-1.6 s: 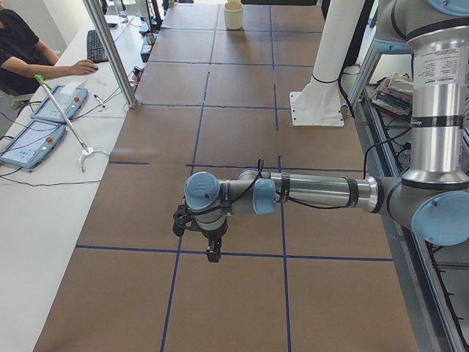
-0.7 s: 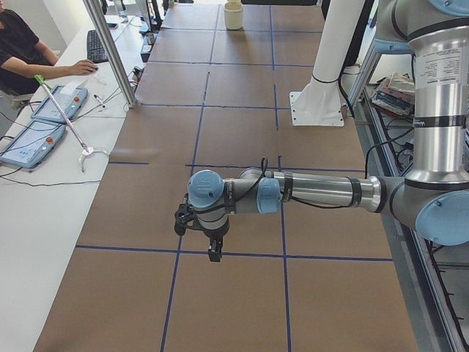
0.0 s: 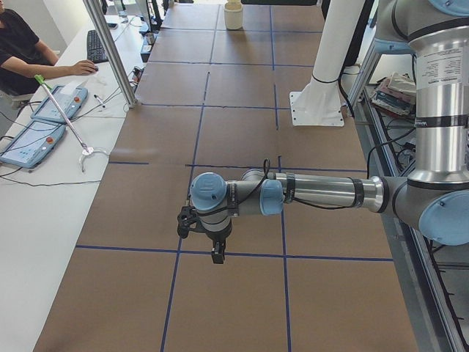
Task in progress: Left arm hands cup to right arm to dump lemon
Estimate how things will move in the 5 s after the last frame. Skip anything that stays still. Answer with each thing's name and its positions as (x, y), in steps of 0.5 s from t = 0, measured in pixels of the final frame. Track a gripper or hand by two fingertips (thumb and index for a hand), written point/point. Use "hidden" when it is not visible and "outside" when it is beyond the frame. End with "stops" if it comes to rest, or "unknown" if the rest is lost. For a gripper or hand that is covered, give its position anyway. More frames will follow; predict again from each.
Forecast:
white cup with handle: hidden hidden hidden hidden hidden (217, 196) (217, 196) (217, 196) (215, 185) (211, 159) (206, 132)
robot's left gripper: (221, 257)/(224, 231) (221, 253)/(223, 227) (219, 241)/(223, 216) (214, 220)/(219, 197) (207, 211)/(211, 190) (213, 207)/(216, 187) (211, 211)/(215, 192) (213, 209)/(216, 193) (214, 194)/(214, 193) (208, 164)/(208, 163) (209, 135)/(209, 134)
robot's right gripper: (250, 3)/outside (250, 3)/outside (252, 4)/outside (252, 5)/(249, 1) (252, 8)/(247, 4) (252, 9)/(247, 5) (252, 9)/(247, 5) (252, 9)/(247, 5) (252, 9)/(247, 5) (246, 18)/(241, 15) (233, 39)/(228, 34)

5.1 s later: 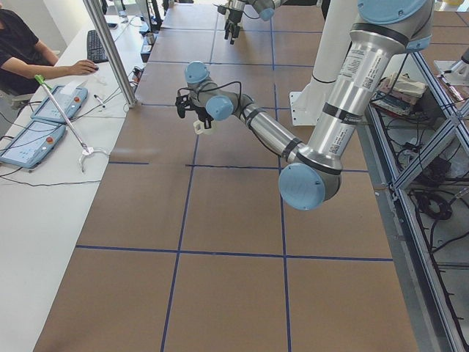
white cup with handle: (205, 126) (212, 113) (218, 101) (225, 88) (230, 85) (236, 82) (241, 79) (243, 77) (241, 73) (240, 68) (238, 64)
robot's left gripper: (209, 128)/(209, 127) (213, 105)/(213, 104) (220, 98)/(220, 97) (230, 90)/(230, 89) (239, 85)/(239, 84) (244, 82)/(244, 82) (249, 80)/(249, 79) (251, 78)/(251, 78) (252, 79)/(251, 72) (245, 74)/(244, 59) (243, 77)/(240, 61)
robot's right gripper: (232, 45)/(227, 40) (238, 70)/(231, 64) (250, 79)/(241, 71) (252, 81)/(242, 72) (252, 82)/(242, 73) (252, 82)/(242, 73) (251, 83)/(242, 74) (252, 84)/(243, 75) (252, 84)/(243, 76) (251, 82)/(242, 73) (245, 69)/(239, 62)

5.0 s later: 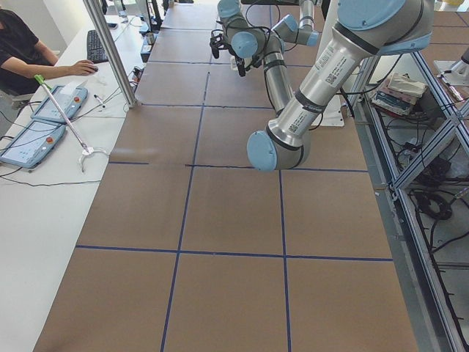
robot's left gripper: (243, 76)/(240, 60) (243, 81)/(240, 66) (243, 82)/(240, 67) (243, 83)/(240, 67) stops
robot's right gripper: (246, 70)/(239, 63) (239, 51)/(236, 44) (234, 34)/(233, 30) (233, 18)/(234, 18) (233, 2)/(238, 8) outside/(236, 6) outside/(236, 5) outside/(236, 4) outside stops

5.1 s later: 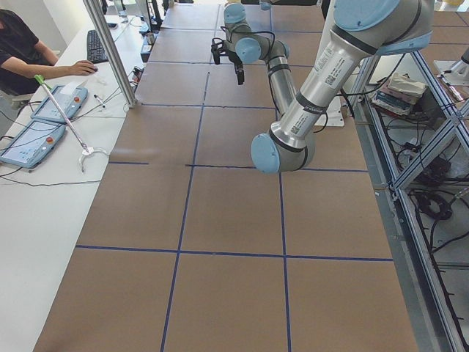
white cup with handle: hidden hidden hidden hidden hidden hidden (206, 31) (214, 51) (220, 65) (225, 71) (229, 77)
robot's left gripper: (240, 84)/(237, 69) (239, 85)/(236, 70) (239, 85)/(236, 70) (240, 85)/(236, 70) (240, 85)/(236, 70) (240, 84)/(237, 69) (240, 84)/(237, 69) (239, 84)/(236, 69) (237, 83)/(234, 68) (234, 81)/(231, 66) (231, 78)/(227, 64)
robot's right gripper: outside outside outside outside outside/(211, 3) (202, 14)/(209, 23) (204, 35)/(209, 40) (211, 60)/(214, 60) (224, 76)/(225, 70) (232, 82)/(231, 75) (234, 87)/(232, 78)

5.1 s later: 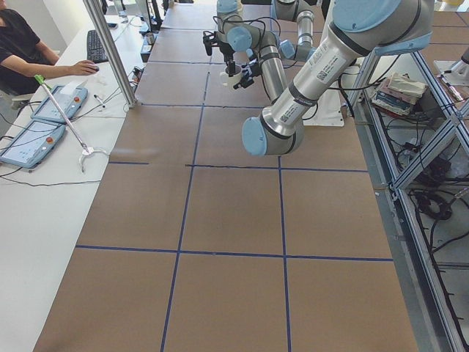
white cup with handle: (230, 78) (230, 78) (230, 78) (230, 78) (229, 77) (229, 78) (228, 73) (228, 76) (231, 100) (229, 133) (226, 166)
person's hand: (92, 64)/(99, 67) (91, 63)/(97, 67) (89, 62)/(96, 66) (83, 59)/(90, 59) (77, 55)/(83, 52) outside outside outside outside outside outside
robot's left gripper: (231, 77)/(227, 63) (232, 80)/(228, 67) (236, 82)/(232, 71) (236, 84)/(233, 75) (236, 83)/(234, 76) (235, 80)/(235, 79) (235, 78)/(235, 77) (233, 74)/(233, 74) (235, 101)/(235, 100) (229, 142)/(230, 142) (225, 177)/(225, 176)
robot's right gripper: (235, 88)/(232, 79) (235, 89)/(232, 79) (234, 88)/(231, 78) (234, 88)/(231, 77) (234, 87)/(230, 77) (234, 87)/(231, 76) (238, 90)/(234, 79) (242, 90)/(238, 78) (243, 77)/(239, 66) (242, 73)/(237, 63) (234, 64)/(230, 55)

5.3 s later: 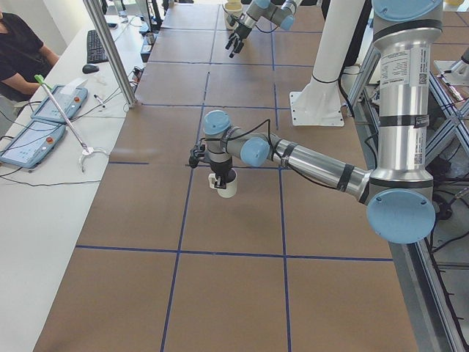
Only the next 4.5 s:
white cup with handle: (225, 184) (224, 195) (224, 196) stops
robot's left gripper: (224, 188)/(224, 187) (223, 201)/(223, 200) (225, 200)/(225, 199) (224, 202)/(224, 201) (222, 205)/(225, 192) (211, 210)/(216, 189) (207, 240)/(215, 215) (217, 249)/(221, 223) (217, 245)/(220, 219) (215, 241)/(219, 215)
robot's right gripper: (231, 57)/(227, 50) (228, 43)/(226, 37) (228, 38)/(226, 34) (228, 38)/(226, 33) (227, 33)/(225, 29) (226, 20)/(227, 16) (238, 10)/(238, 5) (251, 7)/(250, 2) stops

